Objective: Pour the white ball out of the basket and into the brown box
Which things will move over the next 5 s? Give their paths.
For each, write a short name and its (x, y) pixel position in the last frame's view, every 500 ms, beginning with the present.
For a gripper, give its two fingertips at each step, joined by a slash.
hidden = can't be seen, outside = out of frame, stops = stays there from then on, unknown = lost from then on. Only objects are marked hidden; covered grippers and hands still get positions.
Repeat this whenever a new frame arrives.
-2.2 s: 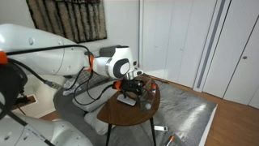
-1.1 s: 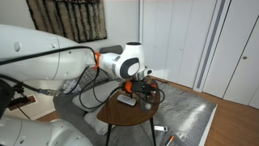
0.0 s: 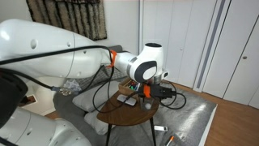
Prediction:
gray mesh basket: (146, 101) (146, 101) (146, 101) (147, 101) (148, 101) (154, 91) (161, 80) (162, 81) (160, 78) (158, 74) (152, 72)
white ball: (148, 106) (148, 106) (148, 106) (148, 106) (148, 105) (154, 95) (162, 85) (164, 86) (162, 82) (160, 78) (154, 76)
gripper: (160, 103)/(145, 102) (166, 100)/(151, 98) (163, 97)/(151, 96) (158, 100)/(152, 99) (156, 101)/(155, 101) (163, 91)/(162, 91) (168, 77)/(167, 77) (169, 73)/(168, 74) (162, 63)/(161, 64) (160, 63)/(159, 63) (151, 64)/(151, 64)

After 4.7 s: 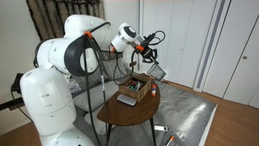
gray mesh basket: (157, 72) (150, 72) (149, 68) (147, 63) (148, 63) (149, 61) (144, 67) (137, 75) (130, 83) (139, 88) (146, 90)
white ball: (159, 76) (152, 75) (150, 73) (140, 68) (130, 84) (130, 87) stops
gripper: (158, 64)/(158, 64) (148, 62)/(148, 63) (147, 60)/(147, 61) (143, 56)/(142, 56) (143, 57)/(142, 57) (149, 51)/(148, 52) (140, 61)/(139, 62) (136, 74)/(135, 74) (137, 74)/(136, 74) (148, 83)/(147, 83) (151, 85)/(150, 84)

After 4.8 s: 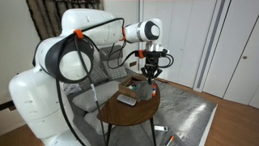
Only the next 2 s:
gray mesh basket: (144, 90) (148, 89) (150, 91) (148, 94) (145, 98)
gripper: (151, 85)/(150, 84) (153, 85)/(152, 84) (156, 90)/(155, 90) (153, 94)/(152, 93) (151, 99)/(150, 99)

